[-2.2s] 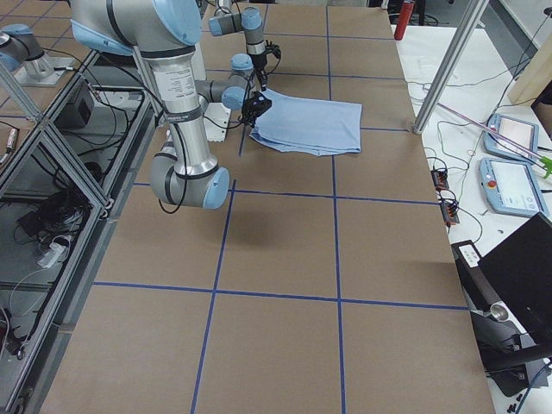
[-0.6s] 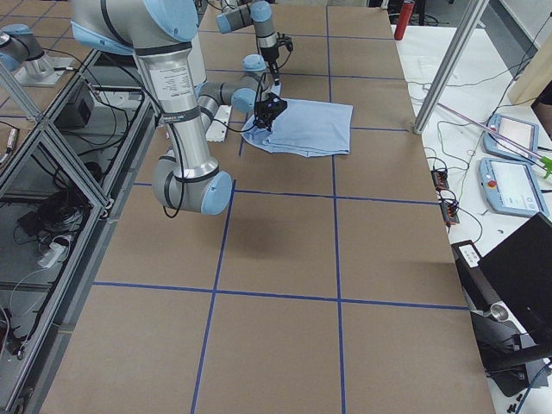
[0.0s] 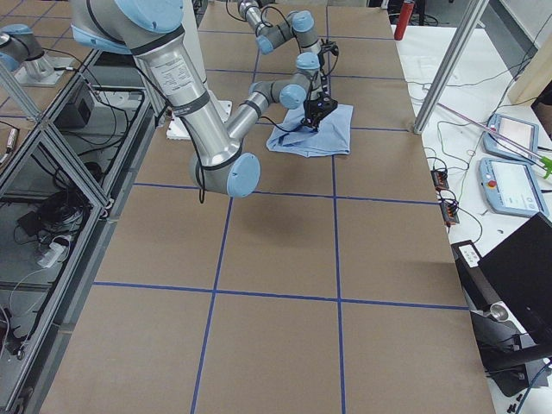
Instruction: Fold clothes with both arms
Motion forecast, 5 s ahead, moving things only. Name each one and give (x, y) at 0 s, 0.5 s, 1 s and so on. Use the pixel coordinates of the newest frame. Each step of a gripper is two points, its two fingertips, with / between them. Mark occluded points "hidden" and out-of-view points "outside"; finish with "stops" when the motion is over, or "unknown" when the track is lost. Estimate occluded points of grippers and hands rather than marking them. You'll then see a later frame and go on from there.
light blue shirt: (313, 129) (331, 127) stops
robot's left gripper: (324, 92)/(324, 92) (363, 93)/(364, 93) (366, 86)/(371, 94) (364, 76)/(367, 84) (356, 68)/(359, 76) stops
robot's right gripper: (314, 131)/(314, 131) (351, 142)/(346, 146) (359, 134)/(346, 146) (351, 121)/(341, 135) (336, 118)/(332, 131) (317, 123)/(318, 132) (317, 124)/(321, 132) (320, 126)/(323, 132) stops

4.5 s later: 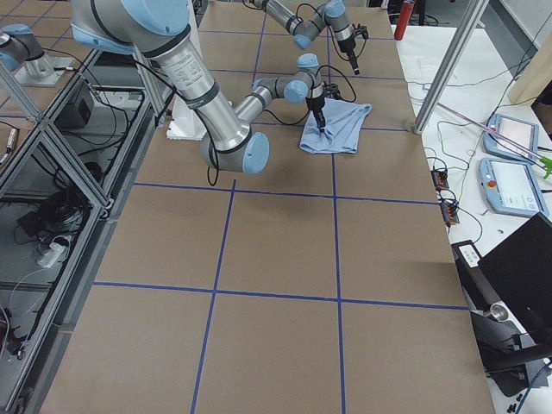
robot's left gripper: (354, 67)/(357, 75) (354, 67)/(357, 75) (355, 67)/(357, 75) (355, 67)/(358, 75) (356, 68)/(358, 75) (362, 50)/(363, 57) (362, 14)/(360, 23) outside/(346, 0) outside outside outside/(321, 1)
robot's right gripper: (320, 128)/(322, 132) (322, 130)/(322, 131) (339, 135)/(339, 136) (355, 152)/(356, 152) (361, 146)/(364, 151) (379, 149)/(386, 165) (382, 216)/(393, 241) (353, 268)/(365, 301) (317, 287)/(325, 323) (310, 292)/(315, 328) (315, 291)/(320, 327)

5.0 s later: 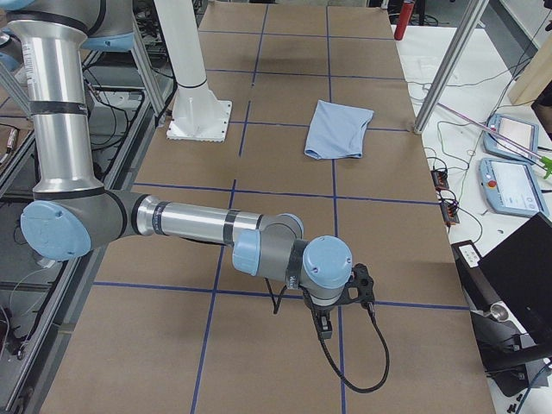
robot's left gripper: outside/(321, 1) outside/(320, 5) outside/(305, 2) outside outside outside outside outside stops
robot's right gripper: (314, 291)/(320, 327) (316, 287)/(318, 322) (323, 278)/(326, 311) (332, 257)/(335, 287) (322, 232)/(325, 262) (306, 243)/(308, 273) (305, 252)/(306, 283) stops

